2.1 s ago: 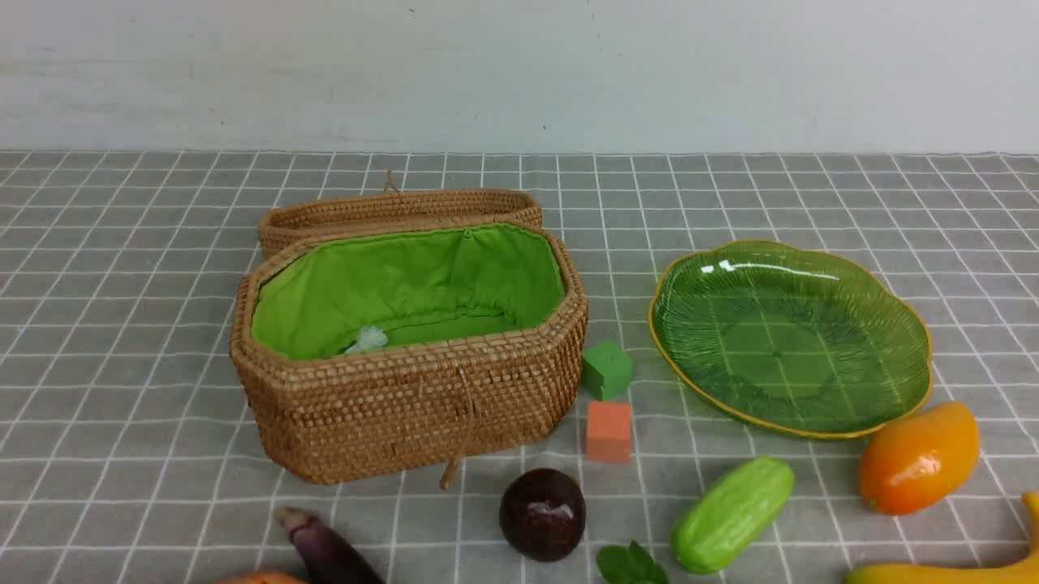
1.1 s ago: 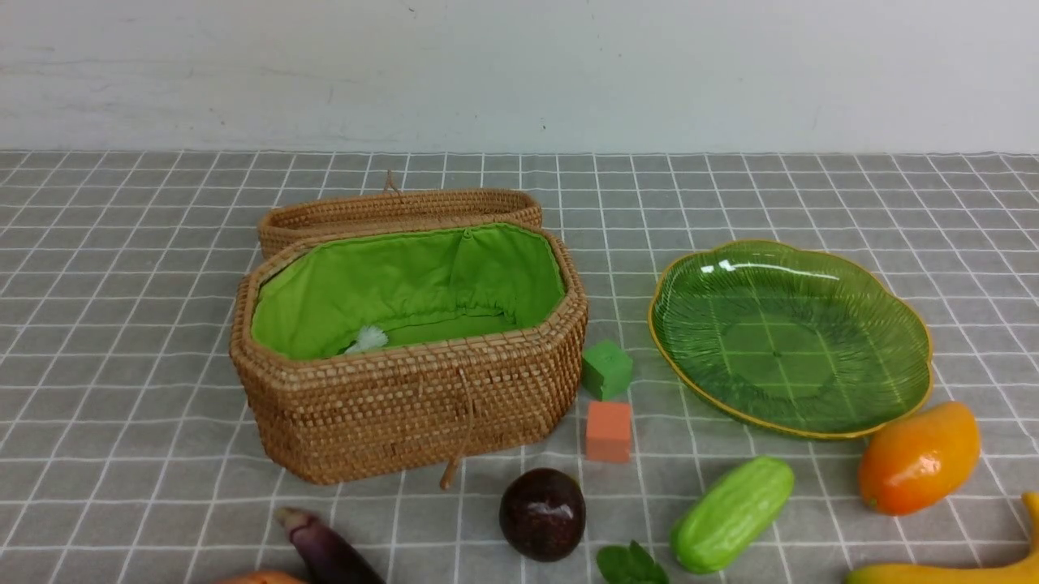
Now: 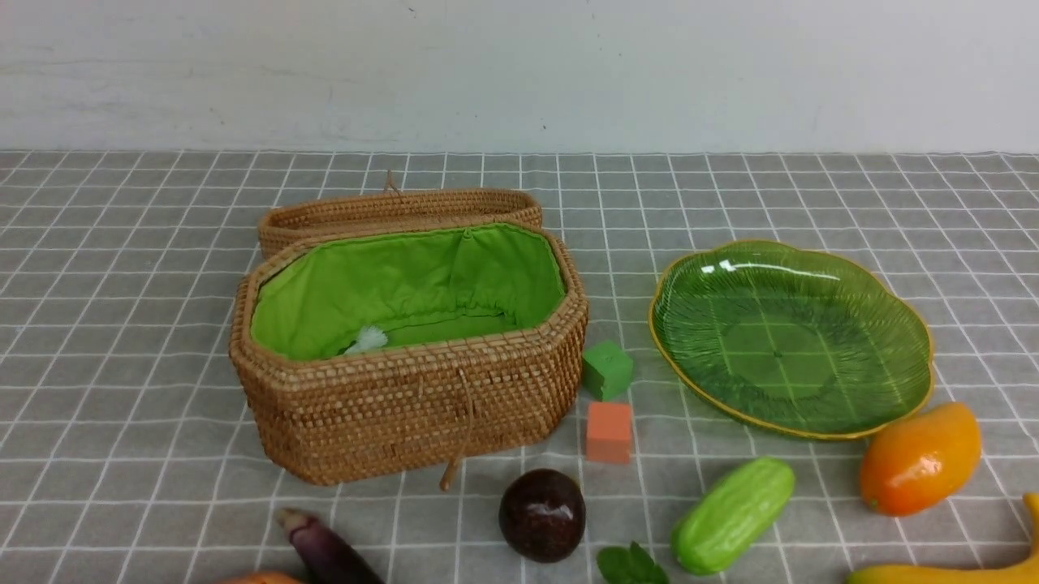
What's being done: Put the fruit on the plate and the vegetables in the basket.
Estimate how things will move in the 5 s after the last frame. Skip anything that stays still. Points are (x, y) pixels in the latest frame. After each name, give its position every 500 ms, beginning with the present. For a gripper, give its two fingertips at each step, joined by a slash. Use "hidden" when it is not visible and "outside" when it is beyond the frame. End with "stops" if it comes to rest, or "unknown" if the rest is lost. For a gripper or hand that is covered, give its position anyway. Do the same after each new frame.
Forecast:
brown potato: (260, 582) (260, 582) (260, 582) (260, 582) (260, 582) (260, 582) (255, 582) (240, 553) (245, 400) (365, 258) (357, 253)
robot's left gripper: outside outside outside outside (31, 498)/(117, 527) (207, 572)/outside (230, 570)/outside (162, 574)/outside (235, 298)/(327, 344) (311, 259)/(393, 252) (314, 239)/(396, 220)

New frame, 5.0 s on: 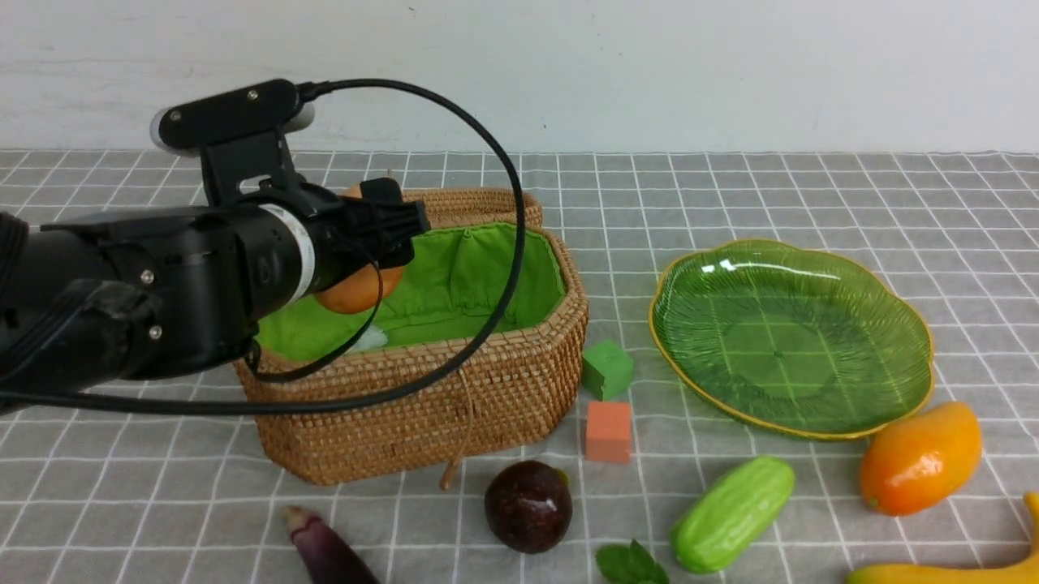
brown potato: (357, 253) (359, 261) (342, 283) (361, 271) (357, 263) (415, 328) (379, 341) (383, 345) (388, 348) stops
purple eggplant: (333, 558) (333, 558) (333, 558) (333, 558) (333, 558) (333, 558) (333, 558) hidden hidden (288, 446) (342, 196)
robot's left gripper: (314, 239)/(396, 220) (317, 225)/(401, 211) (325, 228)/(417, 236) (323, 230)/(408, 245) (315, 191)/(411, 209) (264, 229)/(363, 241) (220, 510)/(300, 478) outside/(356, 560) outside (263, 443)/(323, 443) (376, 163)/(419, 191)

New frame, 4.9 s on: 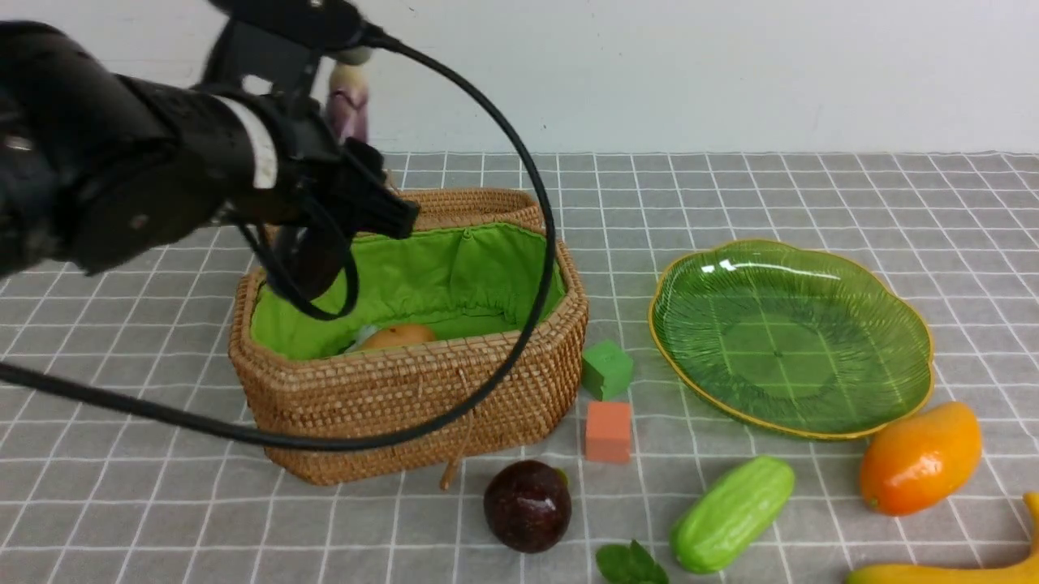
brown potato: (396, 350) (393, 347) (390, 343) (380, 341) hidden hidden hidden hidden hidden hidden (365, 341)
purple eggplant: (330, 182) (390, 254) (451, 326) (463, 341) hidden hidden hidden hidden hidden hidden (463, 341)
dark purple round fruit: (528, 506) (528, 506) (528, 506) (528, 506) (528, 506) (537, 502) (549, 497) hidden hidden hidden (838, 295)
robot's left gripper: (332, 162)/(381, 185) (400, 198)/(456, 243) (322, 250)/(395, 265) (376, 453)/(439, 453) (536, 469)/(628, 503) (499, 465)/(582, 498) (510, 491)/(578, 522) (644, 303)/(717, 318) (686, 320)/(752, 323) (672, 342)/(746, 349) (611, 191)/(649, 205)

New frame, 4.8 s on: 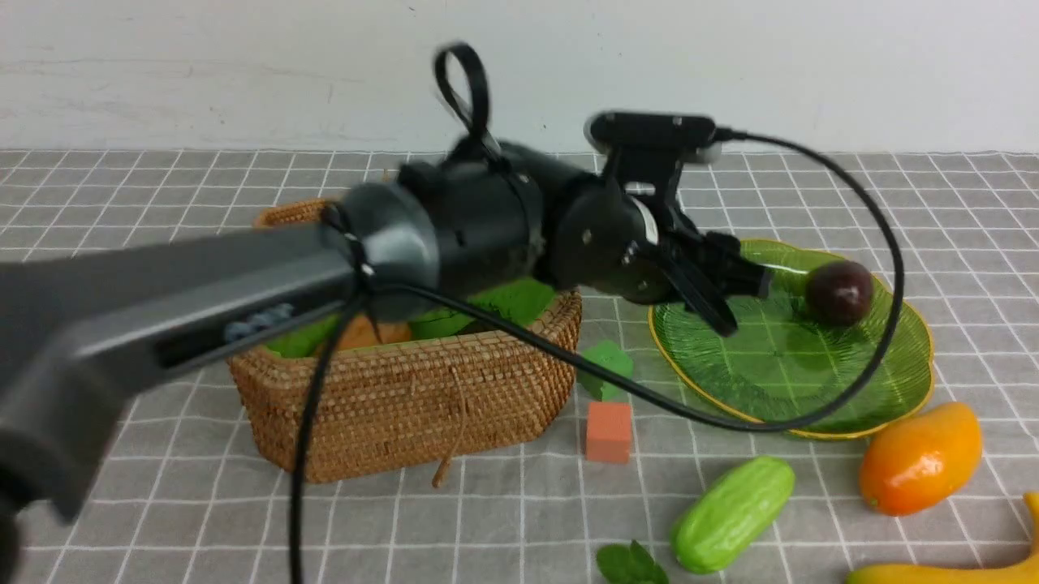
robot's left gripper: (672, 276)/(731, 288) (299, 101)/(299, 101) outside (68, 496)/(68, 496) (38, 403)/(38, 403) outside outside outside stops

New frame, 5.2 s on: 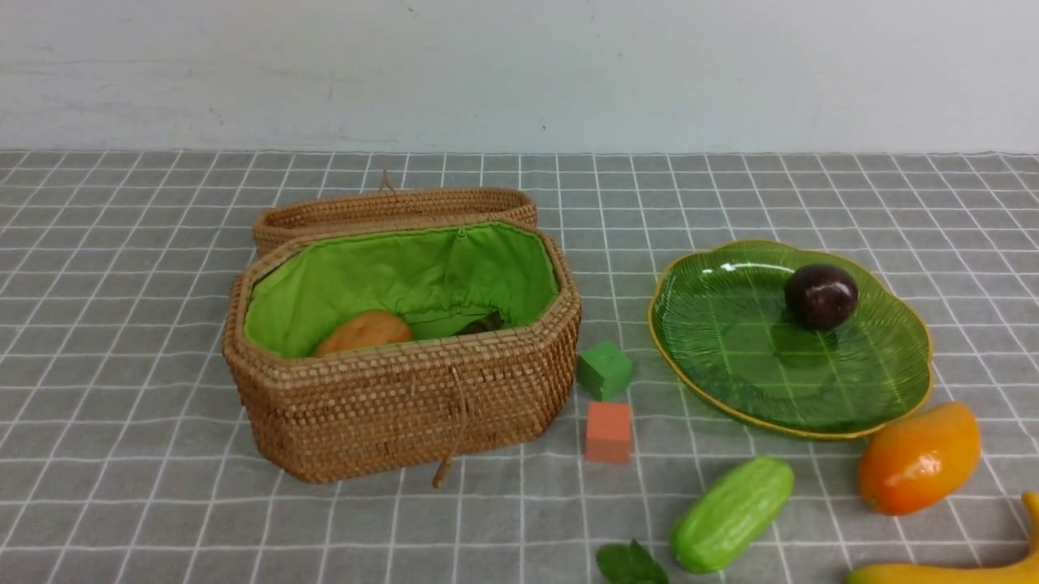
orange mango: (919, 457) (919, 457) (924, 459) (929, 461) (931, 430) (845, 322) (748, 321) (740, 311) (737, 311) (735, 311) (727, 310)
yellow banana: (979, 569) (979, 569) (979, 569) (979, 569) (979, 569) (979, 569) (979, 569) (979, 569) (979, 569) (979, 569) (976, 545)
robot's right gripper: outside (1035, 403)/outside (898, 411)/(986, 468) (882, 426)/(961, 479) (912, 399)/(989, 445) (782, 261)/(853, 283) (713, 291)/(775, 317) (745, 298)/(816, 329) (932, 486)/(1027, 545) (966, 534)/outside (967, 572)/outside

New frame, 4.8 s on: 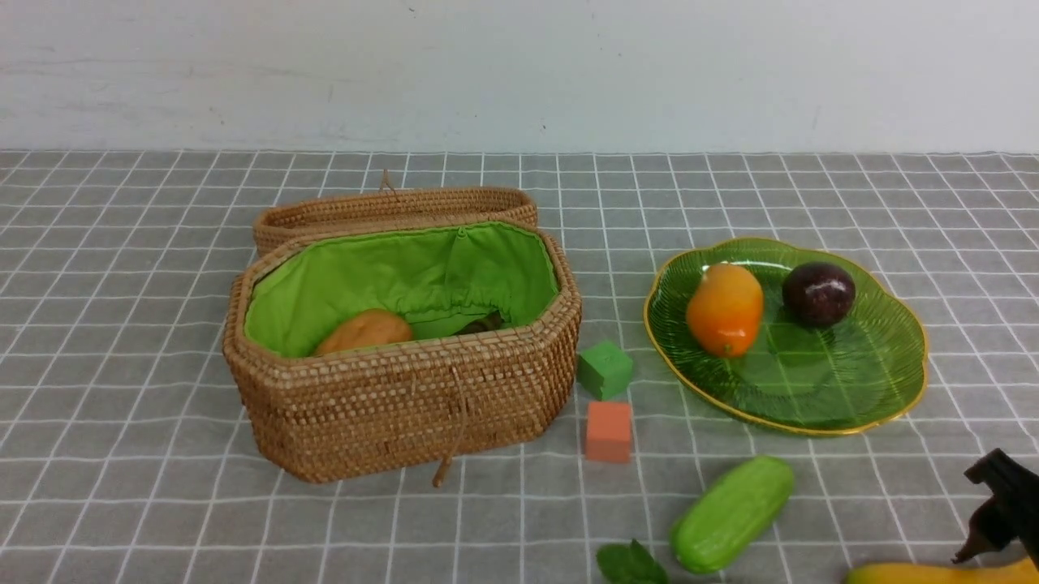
yellow banana: (979, 569) (971, 508) (919, 374) (875, 323) (833, 347) stops
green cucumber: (732, 513) (732, 513) (732, 513) (732, 513) (732, 513) (732, 513) (735, 519) (710, 412) (580, 199) (451, 215) (466, 306)
robot's right gripper: (963, 552)/outside (963, 558)/outside (936, 293)/(962, 332) (843, 289)/(873, 326) (825, 303)/(880, 349) (711, 460)/(778, 505) (692, 485)/(749, 528) (689, 457)/(744, 472) (544, 115)/(588, 114) (406, 168)/(448, 157) (541, 186)/(590, 147)

